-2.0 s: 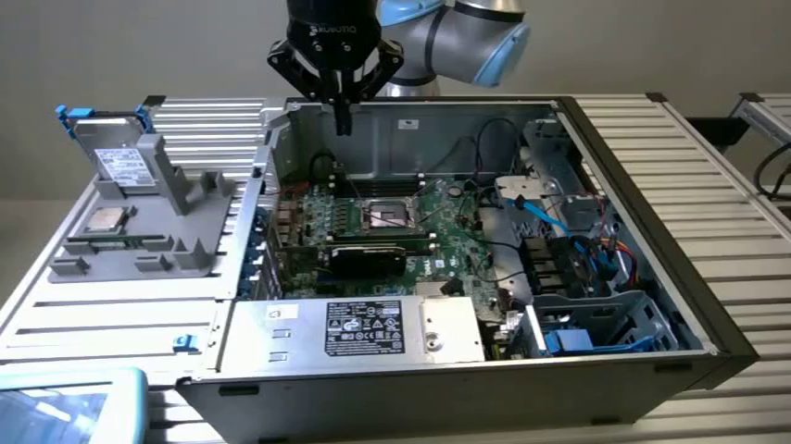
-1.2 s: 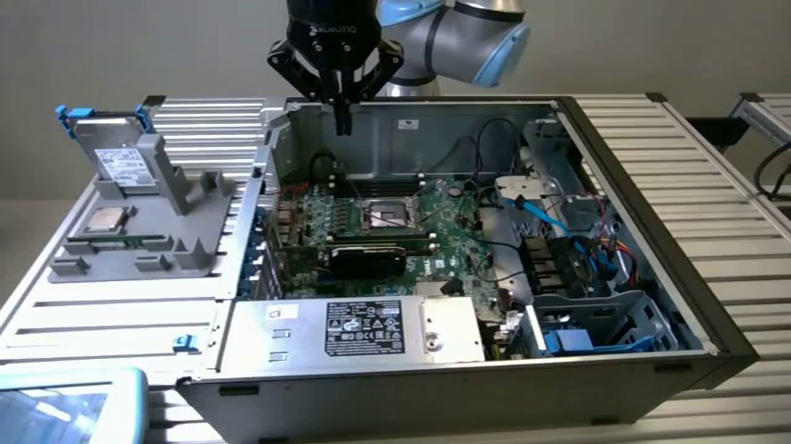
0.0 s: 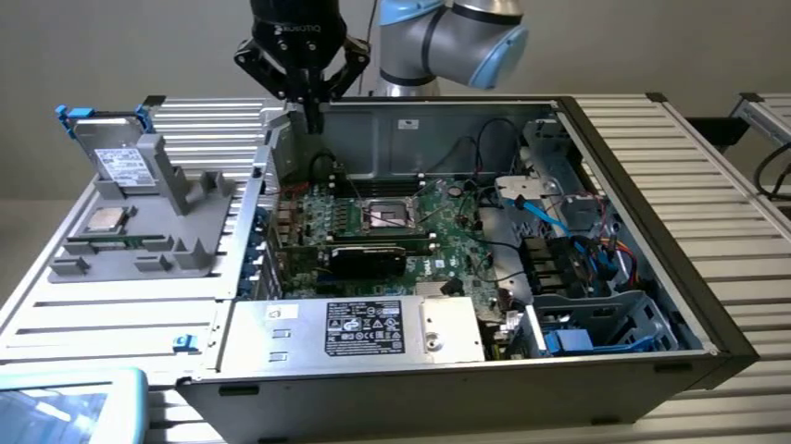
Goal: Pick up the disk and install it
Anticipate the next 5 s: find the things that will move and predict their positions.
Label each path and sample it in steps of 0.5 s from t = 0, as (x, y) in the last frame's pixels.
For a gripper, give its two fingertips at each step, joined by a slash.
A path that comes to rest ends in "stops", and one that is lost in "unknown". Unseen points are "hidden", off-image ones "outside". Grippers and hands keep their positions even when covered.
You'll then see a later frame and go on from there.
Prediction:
gripper: (317, 132)/(317, 132) (297, 133)/(296, 133) (278, 134)/(277, 134) (260, 135)/(259, 135) (240, 136)/(239, 136) (219, 137)/(219, 137) (199, 137)/(199, 137) (181, 135)/(181, 135) (176, 129)/(175, 129) (170, 122)/(169, 122) (159, 118)/(158, 118)

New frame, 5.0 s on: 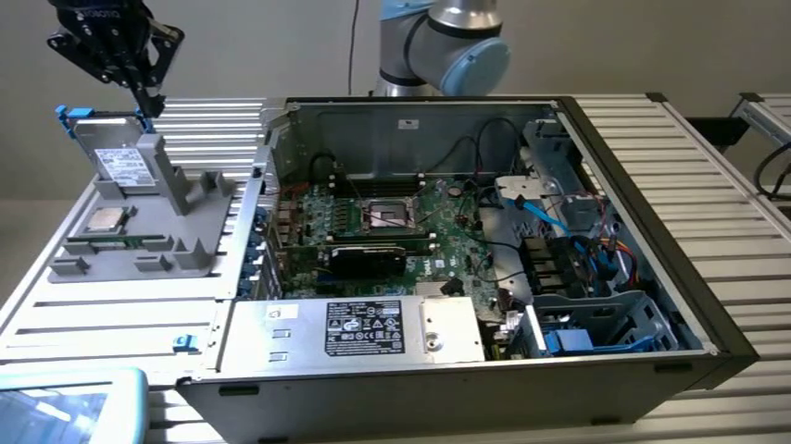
gripper: (159, 118)/(158, 118) (146, 114)/(146, 114) (135, 110)/(134, 110) (123, 106)/(122, 106) (112, 102)/(111, 102) (101, 100)/(100, 100) (92, 98)/(92, 98) (86, 95)/(86, 95) (86, 92)/(86, 92) (88, 88)/(88, 88) (82, 86)/(81, 86)

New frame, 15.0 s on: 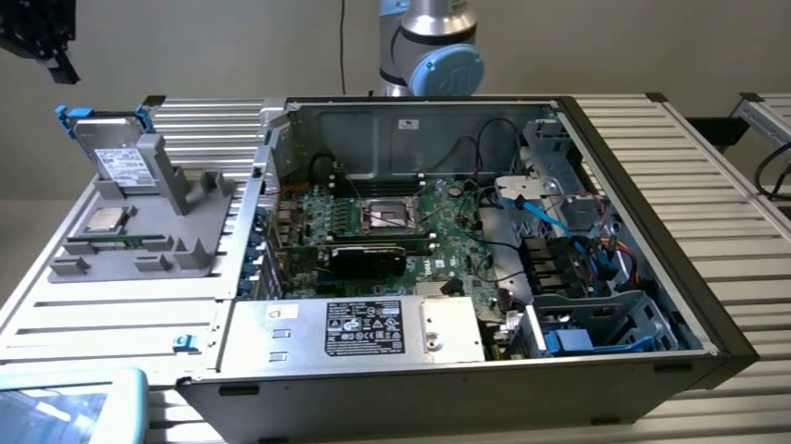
gripper: (74, 89)/(73, 89) (74, 89)/(73, 89) (75, 89)/(75, 89) (76, 89)/(76, 89) (76, 89)/(76, 89) (75, 89)/(75, 89) (78, 86)/(71, 93) (81, 83)/(65, 98) (84, 84)/(65, 101) (84, 87)/(66, 103) (85, 94)/(67, 110)

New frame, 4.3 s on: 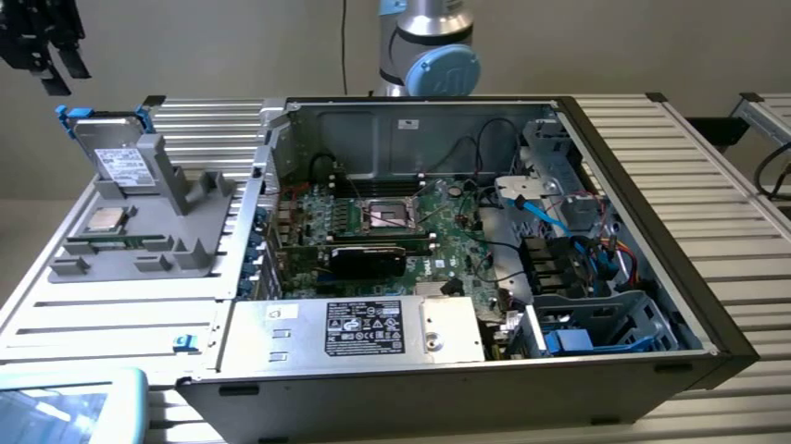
gripper: (85, 85)/(67, 101) (84, 91)/(67, 107) (86, 98)/(69, 114) (89, 101)/(72, 118) (89, 102)/(72, 119) (91, 105)/(74, 122) (95, 110)/(79, 127) (99, 116)/(83, 133) (102, 121)/(87, 138) (105, 126)/(91, 143) (109, 131)/(95, 148)

